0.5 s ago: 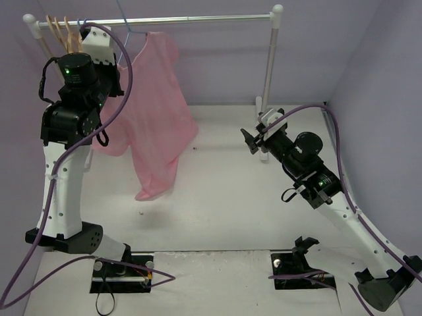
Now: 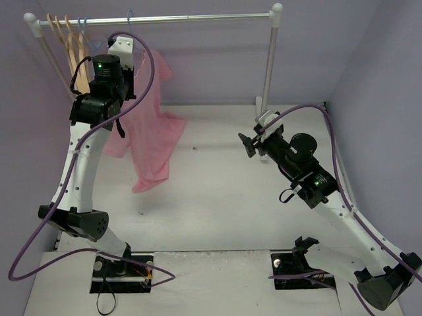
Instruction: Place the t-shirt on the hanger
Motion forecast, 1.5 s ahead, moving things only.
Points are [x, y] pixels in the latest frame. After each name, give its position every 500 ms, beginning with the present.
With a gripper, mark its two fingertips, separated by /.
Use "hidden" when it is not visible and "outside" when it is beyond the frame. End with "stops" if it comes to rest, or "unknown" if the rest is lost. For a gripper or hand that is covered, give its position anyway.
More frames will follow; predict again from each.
robot's left gripper: [126, 83]/[126, 83] [97, 84]/[119, 85] [91, 166]/[112, 165] [84, 192]/[105, 190]
robot's right gripper: [239, 133]/[254, 120] [243, 137]/[263, 123] [272, 148]/[301, 140] [281, 156]/[309, 153]

